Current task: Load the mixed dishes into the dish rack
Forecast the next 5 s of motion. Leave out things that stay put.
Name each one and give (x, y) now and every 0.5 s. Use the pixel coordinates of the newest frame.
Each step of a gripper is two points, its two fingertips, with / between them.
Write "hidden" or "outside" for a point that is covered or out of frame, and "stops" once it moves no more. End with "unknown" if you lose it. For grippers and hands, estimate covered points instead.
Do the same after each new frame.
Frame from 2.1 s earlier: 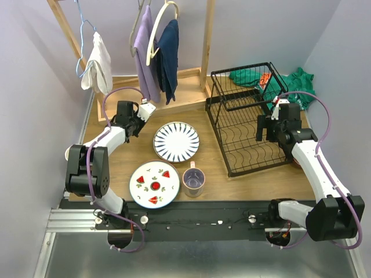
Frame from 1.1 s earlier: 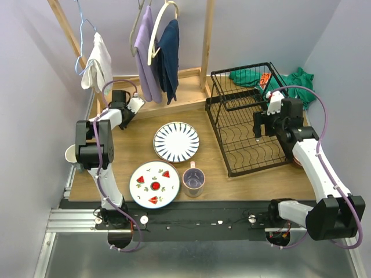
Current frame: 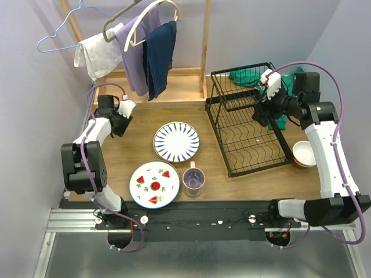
black wire dish rack: (249, 119) (249, 119) (249, 119) (249, 119) (249, 119) (252, 118) (251, 114) (249, 109) stops
robot's left gripper: (117, 128)/(123, 132) (160, 122)/(160, 123) (186, 115)/(186, 115) (196, 112)/(196, 112) (207, 117)/(207, 117) (212, 116)/(212, 116) (211, 107)/(212, 107) (191, 98)/(200, 99) (175, 121)/(184, 126) (169, 151)/(172, 160) (179, 158)/(182, 168)
robot's right gripper: (252, 117)/(266, 103) (260, 130)/(276, 123) (270, 139)/(284, 137) (272, 139)/(285, 138) (274, 139)/(282, 138) (281, 141)/(282, 141) (279, 138)/(279, 138) (274, 130)/(280, 132) (275, 131)/(286, 132) (275, 136)/(287, 136) (271, 136)/(282, 135)

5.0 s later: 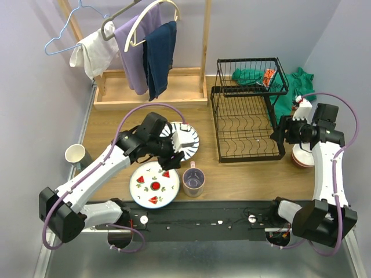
black wire dish rack: (249, 109) (249, 109) (249, 109) (249, 109) (249, 109) (249, 109) (249, 107) (249, 102) stops
pink mug: (194, 181) (194, 181) (194, 181) (196, 176) (203, 165) (209, 154) (220, 154) (224, 147) (231, 148) (234, 148) (234, 143)
robot's left gripper: (178, 157)/(181, 167) (194, 178)/(192, 190) (196, 181)/(195, 192) (197, 189)/(197, 189) (216, 162)/(216, 162) (206, 167)/(206, 167) (209, 167)/(209, 167) (211, 150)/(211, 150) (218, 155)/(218, 155) (222, 153)/(220, 154) (222, 149)/(217, 152)
robot's right gripper: (271, 136)/(282, 136) (270, 136)/(282, 135) (270, 135)/(282, 134) (268, 131)/(279, 131) (255, 128)/(257, 135) (255, 129)/(255, 137) (254, 132)/(257, 142) (248, 140)/(251, 151) (245, 137)/(247, 148) (243, 143)/(243, 145) (243, 137)/(243, 139)

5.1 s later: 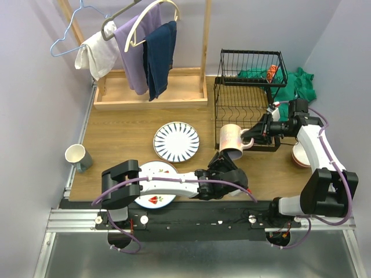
pink mug: (234, 141) (239, 129) (239, 122) (237, 121) (238, 120) (240, 118) stops
robot's left gripper: (222, 149)/(218, 153) (211, 149)/(206, 159) (197, 156)/(196, 167) (180, 151)/(184, 162) (175, 149)/(180, 159) (173, 147)/(180, 158) (167, 145)/(175, 157) (133, 114)/(145, 124) (96, 140)/(106, 145) (84, 147)/(93, 151) (85, 154)/(91, 156)
robot's right gripper: (243, 136)/(244, 138) (248, 126)/(249, 128) (245, 123)/(247, 123) (241, 125)/(243, 124) (241, 123)/(243, 122) (244, 120)/(249, 119) (245, 123)/(253, 120) (248, 130)/(263, 123) (243, 134)/(256, 127) (239, 124)/(251, 118) (240, 127)/(252, 120)

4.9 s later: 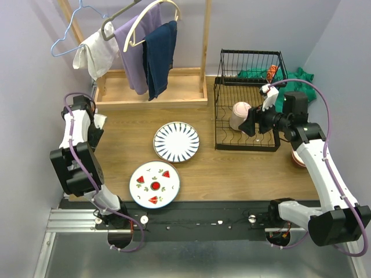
grey-blue mug: hidden hidden hidden (176, 64) (194, 58) (190, 57) (190, 63) (192, 62) (213, 74) (245, 93) (264, 119)
robot's left gripper: (84, 153)/(91, 155) (95, 155)/(95, 155) (144, 105)/(144, 105) (173, 65)/(173, 65) (188, 56)/(188, 56) (184, 54)/(184, 54) (183, 60)/(183, 60) (183, 64)/(185, 63) (172, 94)/(179, 96) (166, 113)/(174, 123) (182, 106)/(188, 116)
robot's right gripper: (239, 126)/(252, 120) (239, 124)/(251, 119) (229, 115)/(238, 113) (221, 87)/(225, 89) (189, 86)/(191, 85) (190, 83)/(194, 82) (188, 76)/(191, 76) (190, 79)/(190, 79) (216, 86)/(217, 85) (262, 115)/(264, 115) (274, 132)/(276, 132)

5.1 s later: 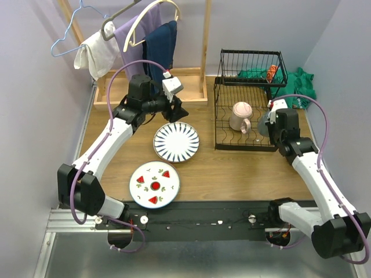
pink mug: (241, 117) (241, 117) (241, 117) (241, 117) (241, 117) (241, 117) (241, 117) hidden hidden (244, 104) (244, 103)
grey-blue mug: (267, 125) (265, 120) (264, 116) (263, 111) hidden hidden hidden hidden (263, 110) stops
robot's left gripper: (182, 103)/(188, 113) (182, 106)/(188, 114) (182, 106)/(188, 113) (182, 106)/(188, 113) (184, 107)/(189, 115) (184, 108)/(190, 116) (181, 111)/(187, 118) (181, 111)/(187, 119) (180, 114)/(186, 121) (180, 112)/(187, 120) (182, 111)/(188, 118)
robot's right gripper: (276, 133)/(278, 133) (270, 128)/(271, 128) (265, 126)/(267, 126) (260, 119)/(270, 120) (263, 123)/(276, 123) (250, 126)/(250, 126) (234, 128)/(234, 128) (235, 121)/(235, 121) (234, 112)/(234, 112) (234, 116)/(234, 116) (253, 125)/(253, 125)

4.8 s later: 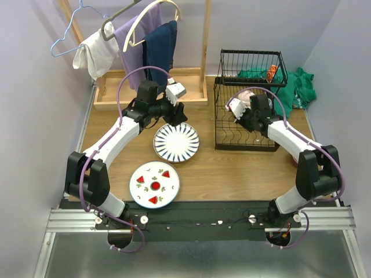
pink mug: (244, 104) (244, 102) (243, 97) (243, 93) stops
grey-blue mug: (263, 110) (263, 107) hidden hidden (261, 94) stops
red and white bowl: (305, 155) (305, 155) hidden (305, 155) (305, 155) (305, 155) (305, 155) (305, 155) (305, 155) (305, 155) (294, 166)
robot's left gripper: (181, 111)/(187, 118) (182, 113)/(188, 119) (182, 113)/(188, 120) (182, 113)/(188, 120) (181, 114)/(188, 121) (176, 127)/(182, 136) (187, 138)/(189, 149) (193, 131)/(195, 143) (189, 132)/(192, 144) (188, 131)/(191, 143) (184, 137)/(187, 149)
robot's right gripper: (244, 123)/(244, 123) (257, 125)/(257, 125) (260, 112)/(260, 112) (259, 107)/(259, 107) (255, 121)/(258, 118) (251, 136)/(260, 128) (290, 138)/(306, 138) (296, 155)/(311, 154) (288, 160)/(298, 158) (295, 160)/(295, 160) (285, 172)/(286, 171)

